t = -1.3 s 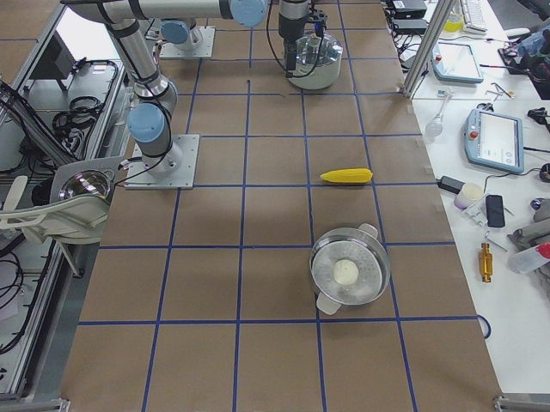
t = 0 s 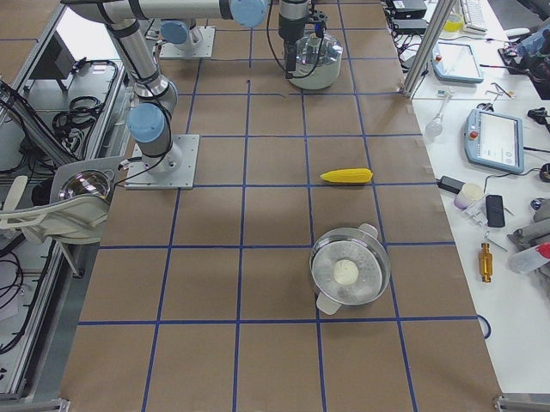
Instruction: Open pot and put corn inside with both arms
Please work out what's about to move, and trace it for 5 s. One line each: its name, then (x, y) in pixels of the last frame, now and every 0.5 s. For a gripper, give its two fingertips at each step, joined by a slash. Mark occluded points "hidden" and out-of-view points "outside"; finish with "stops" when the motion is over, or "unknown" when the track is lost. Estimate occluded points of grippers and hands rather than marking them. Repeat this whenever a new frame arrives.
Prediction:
glass pot lid: (314, 46) (314, 46) (314, 46) (314, 46) (314, 46) (314, 46) (314, 46) (314, 46) (315, 42) (316, 39) (317, 25)
right gripper: (290, 74)/(290, 67) (292, 73)/(292, 67) (293, 73)/(293, 66) (294, 73)/(294, 66) (296, 73)/(296, 66) (298, 73)/(298, 66) (299, 78)/(299, 71) (300, 86)/(300, 78) (317, 118)/(317, 110) (334, 150)/(334, 141) (344, 167)/(343, 157)
left gripper: outside outside outside outside outside (316, 31)/(316, 25) (316, 35)/(316, 30) (315, 41)/(315, 36) (317, 37)/(317, 32) (319, 33)/(319, 28) (319, 19)/(319, 15)

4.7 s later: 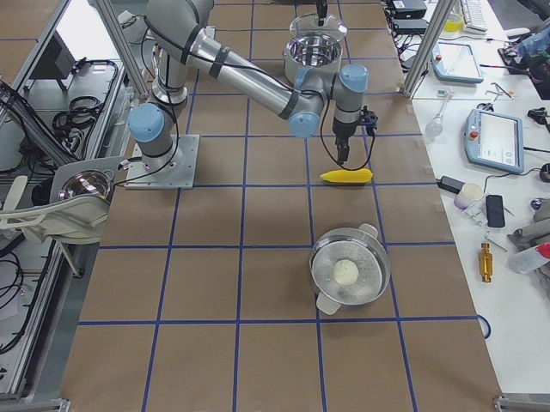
yellow corn cob: (347, 176) (347, 176) (347, 176) (349, 174) (350, 152) (345, 102) (337, 66) (323, 49) (314, 56) stops
glass pot lid: (319, 27) (315, 23) (311, 19) (307, 21) (304, 26) (302, 27) stops
right gripper: (342, 163)/(341, 153) (345, 171)/(344, 161) (348, 178)/(347, 169) (350, 179)/(349, 171) (350, 157)/(349, 149) (345, 105)/(345, 98) (336, 69)/(336, 63) (323, 52)/(323, 46) (315, 46)/(315, 39) (317, 54)/(317, 46) (314, 63)/(314, 55)
left gripper: (321, 21)/(321, 16) (317, 17)/(317, 13) (313, 14)/(313, 10) (309, 15)/(309, 12) (306, 20)/(306, 17) (303, 22)/(303, 19) stops

